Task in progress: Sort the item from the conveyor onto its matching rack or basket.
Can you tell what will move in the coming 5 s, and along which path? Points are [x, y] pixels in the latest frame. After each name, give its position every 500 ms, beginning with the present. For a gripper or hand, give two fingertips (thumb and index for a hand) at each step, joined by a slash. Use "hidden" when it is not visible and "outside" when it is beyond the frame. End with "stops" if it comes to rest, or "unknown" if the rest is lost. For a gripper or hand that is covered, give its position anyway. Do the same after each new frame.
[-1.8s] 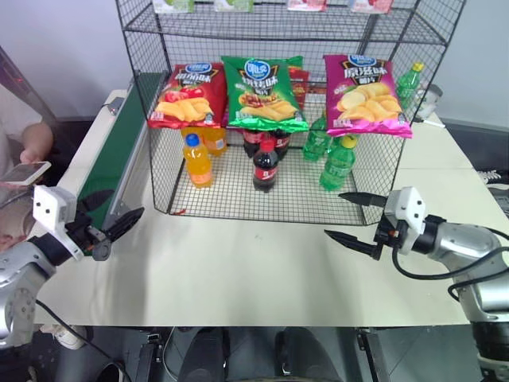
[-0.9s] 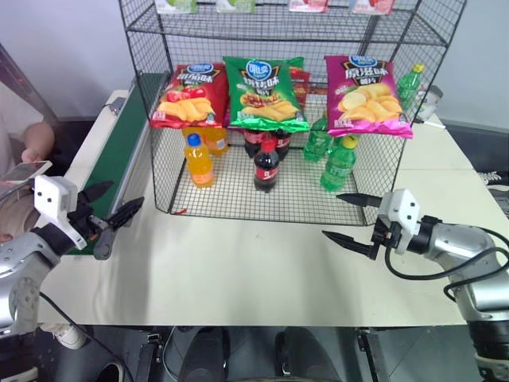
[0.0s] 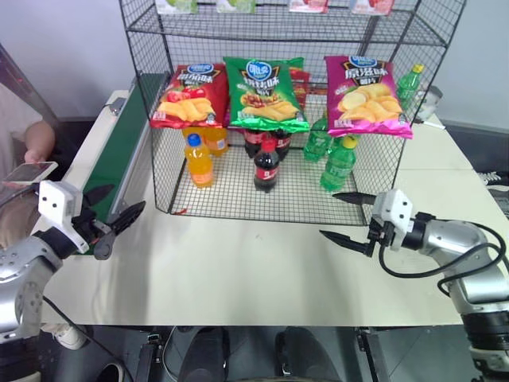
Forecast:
green chip bag: [264, 95] [264, 95] [262, 86] [99, 33] [86, 51] [72, 69] [88, 62] [113, 83] [131, 103] [122, 120] [112, 139]
left gripper: [115, 185]/[146, 201] [119, 185]/[150, 201] [121, 185]/[151, 202] [126, 185]/[155, 204] [125, 184]/[154, 204] [124, 183]/[153, 204] [124, 185]/[152, 207] [126, 189]/[153, 211] [128, 192]/[155, 215] [123, 196]/[151, 219] [102, 205]/[134, 228]
right gripper: [332, 195]/[319, 231] [332, 194]/[319, 229] [330, 195]/[318, 230] [328, 194]/[316, 230] [326, 194]/[314, 231] [323, 195]/[311, 231] [321, 197]/[310, 232] [321, 197]/[310, 233] [321, 197]/[310, 233] [315, 197]/[305, 233] [299, 199]/[291, 236]
human hand on the left: outside [181, 63]/[195, 99] [238, 68]/[258, 88] [68, 4]/[86, 14] [62, 29]/[73, 39] [56, 54]/[60, 65] [70, 52]/[72, 59] [81, 88]/[92, 85] [91, 118]/[107, 106] outside outside

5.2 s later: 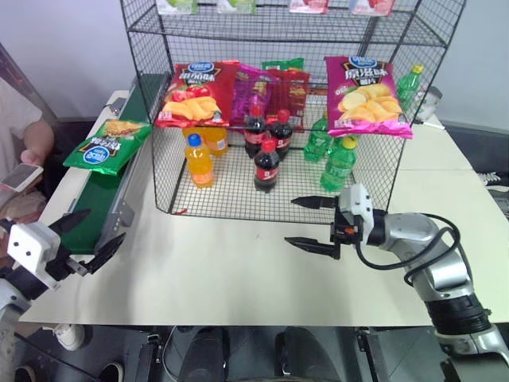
green chip bag: [109, 146] [99, 171] [86, 199] [64, 229] [93, 240] [129, 253] [165, 253] [194, 229] [217, 222] [225, 230] [240, 202]
left gripper: [91, 210]/[126, 233] [56, 229]/[88, 261] [38, 235]/[67, 266] [46, 231]/[52, 242] [78, 231]/[78, 238] [111, 232]/[109, 238] [151, 228]/[146, 232] [179, 199]/[175, 204] [197, 184]/[192, 189] [203, 185]/[191, 183] [171, 175]/[184, 202]
right gripper: [290, 201]/[284, 238] [274, 196]/[269, 233] [266, 224]/[270, 267] [268, 216]/[270, 257] [272, 210]/[273, 249] [275, 205]/[275, 242] [277, 202]/[278, 235] [269, 204]/[269, 229] [274, 209]/[270, 241] [256, 237]/[254, 246] [259, 219]/[257, 224]

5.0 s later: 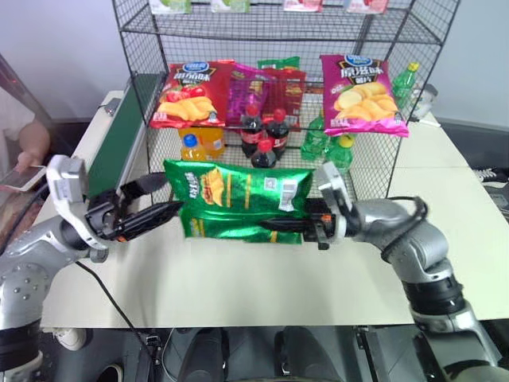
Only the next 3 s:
green chip bag: [240, 202] [270, 124] [297, 86] [286, 78] [270, 81] [258, 90] [263, 93]
left gripper: [171, 175]/[184, 202] [160, 164]/[178, 186] [172, 167]/[192, 189] [169, 168]/[191, 188] [171, 170]/[192, 190] [171, 174]/[193, 195] [149, 192]/[174, 210]
right gripper: [259, 219]/[257, 224] [291, 134]/[289, 140] [313, 94]/[310, 99] [302, 92]/[298, 97] [280, 86]/[275, 93] [279, 90]/[253, 122] [321, 126]/[301, 152]

